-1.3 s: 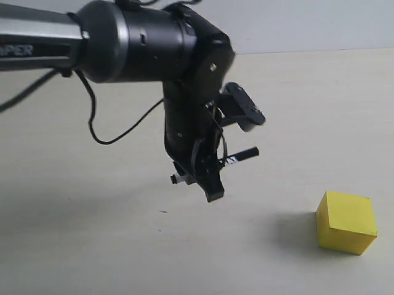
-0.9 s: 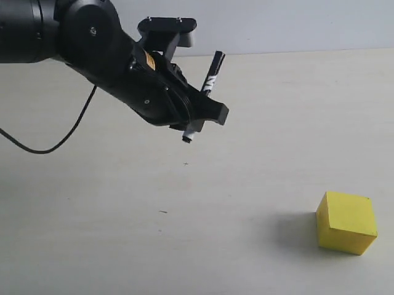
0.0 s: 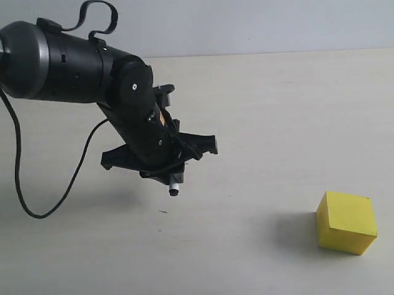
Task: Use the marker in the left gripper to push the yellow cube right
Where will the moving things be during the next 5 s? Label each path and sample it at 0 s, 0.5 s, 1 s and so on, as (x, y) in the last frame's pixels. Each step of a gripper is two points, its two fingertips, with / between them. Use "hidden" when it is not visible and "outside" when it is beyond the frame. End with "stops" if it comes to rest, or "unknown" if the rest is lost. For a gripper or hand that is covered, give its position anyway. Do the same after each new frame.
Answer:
black and white marker: (175, 157) (183, 174) (186, 178) stops
robot's left gripper: (171, 182)/(183, 180) (181, 197)/(193, 195) (183, 201)/(196, 199) (177, 201)/(204, 197) (178, 191)/(202, 187) (158, 146)/(159, 146) (121, 176)/(122, 176) (121, 176)/(121, 176) (89, 175)/(90, 175) outside outside

